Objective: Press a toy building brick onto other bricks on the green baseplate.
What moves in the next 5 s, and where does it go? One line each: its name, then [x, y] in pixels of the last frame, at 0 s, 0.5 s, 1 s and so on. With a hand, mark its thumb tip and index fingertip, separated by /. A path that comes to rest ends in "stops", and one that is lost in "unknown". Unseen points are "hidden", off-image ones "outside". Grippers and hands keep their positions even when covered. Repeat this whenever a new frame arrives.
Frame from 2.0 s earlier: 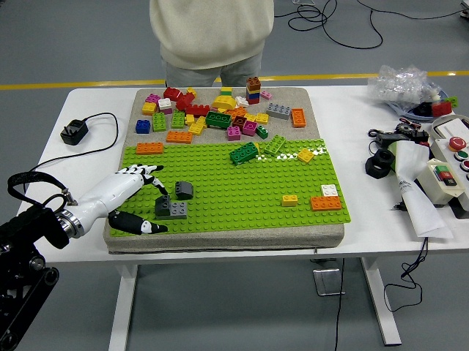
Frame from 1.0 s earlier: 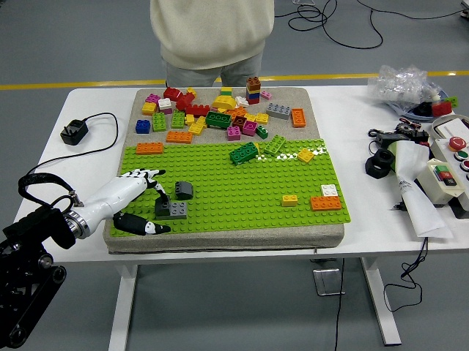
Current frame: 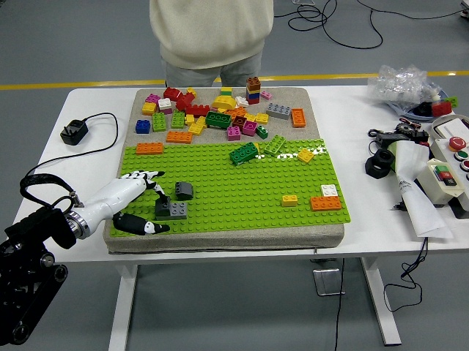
dark gray sloped brick: [184, 191] [184, 191] [184, 192] [183, 189] [186, 194] [185, 194] [185, 192] [185, 192] [185, 194] [180, 174] [163, 178]
multicolored brick stack: [253, 91] [253, 91] [253, 91] [253, 91] [253, 91] [230, 110] [231, 110] [231, 110] hidden hidden [230, 111]
white and black robot hand: [169, 227]/[166, 200] [169, 227]/[166, 200] [167, 227]/[166, 200] [169, 222]/[164, 196] [171, 216]/[166, 191] [170, 214]/[165, 188] [162, 197]/[158, 170] [168, 189]/[166, 148] [158, 186]/[155, 140] [152, 184]/[149, 137] [159, 186]/[157, 140]
human hand with watch on the right: outside outside outside outside [269, 50]/[277, 59] [177, 124]/[182, 140] [182, 131]/[190, 156] [184, 179]/[191, 197] [188, 185]/[188, 200] [181, 165]/[181, 180] [165, 169]/[163, 183]

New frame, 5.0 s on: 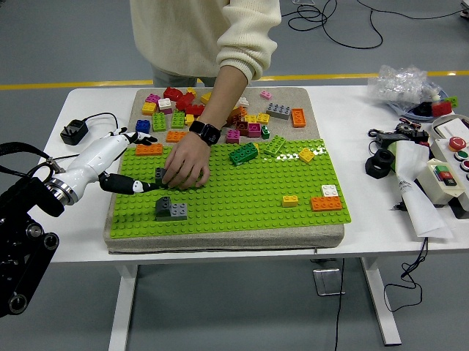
white and black robot hand: [159, 186]/[157, 140] [149, 173]/[143, 134] [138, 148]/[138, 137] [145, 157]/[146, 144] [156, 187]/[156, 154] [162, 189]/[158, 159] [162, 189]/[159, 166] [162, 189]/[160, 171] [162, 188]/[161, 172] [163, 187]/[161, 172] [160, 181]/[159, 167]
human hand with watch on the right: [165, 169]/[163, 183] [170, 165]/[177, 181] [204, 95]/[215, 107] [265, 52]/[273, 57] [256, 86]/[275, 98] [258, 94]/[272, 100] stops

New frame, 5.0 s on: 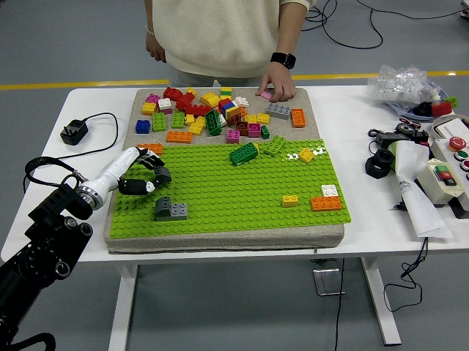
dark gray sloped brick: [163, 175] [163, 160] [173, 166] [181, 184] [185, 197] [186, 200] [182, 201] [180, 204] stops
white and black robot hand: [160, 181]/[159, 167] [159, 168]/[159, 153] [168, 175]/[168, 158] [177, 192]/[177, 175] [182, 205]/[181, 189] [182, 208]/[181, 191] [179, 210]/[177, 193] [176, 212]/[176, 195] stops

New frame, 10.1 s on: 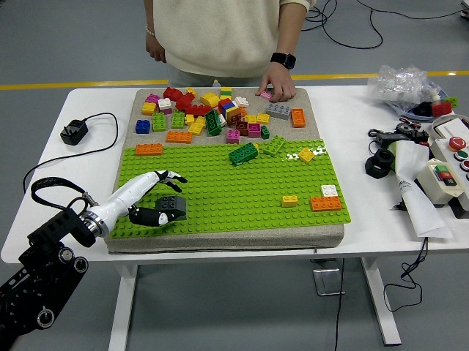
white and black robot hand: [180, 214]/[181, 192] [175, 206]/[178, 164] [177, 214]/[174, 185] [180, 221]/[173, 197] [181, 224]/[173, 200] [181, 224]/[173, 200] [182, 222]/[174, 200] [182, 222]/[174, 200] [182, 223]/[174, 201] [184, 214]/[175, 193] [174, 184]/[165, 162]
human hand with watch on the right: [257, 94]/[271, 100] [257, 94]/[271, 100] [257, 94]/[271, 100] [257, 94]/[271, 100] [257, 94]/[271, 100] [257, 94]/[271, 100] [257, 94]/[271, 100] [258, 94]/[272, 100] [259, 94]/[273, 100] [260, 91]/[274, 99] [175, 48]/[180, 52]
human hand with bracelet on the left: [166, 60]/[163, 62] [166, 60]/[163, 62] [166, 60]/[163, 62] [166, 60]/[163, 62] [166, 60]/[163, 62] [166, 60]/[163, 62] [166, 60]/[163, 62] [169, 60]/[166, 62] [174, 59]/[171, 62] [177, 44]/[174, 45] outside

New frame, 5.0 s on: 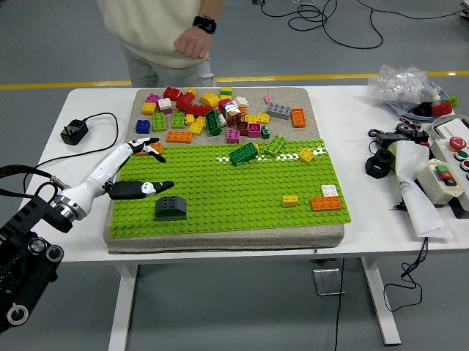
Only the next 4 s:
white and black robot hand: [174, 184]/[165, 162] [147, 122]/[132, 86] [125, 96]/[114, 75] [114, 86]/[100, 67] [104, 83]/[90, 67] [100, 87]/[85, 71] [101, 90]/[87, 74] [102, 83]/[89, 68] [102, 79]/[89, 64]
human hand with watch on the right: [175, 48]/[180, 52] [89, 53]/[97, 62] outside outside outside outside outside outside outside

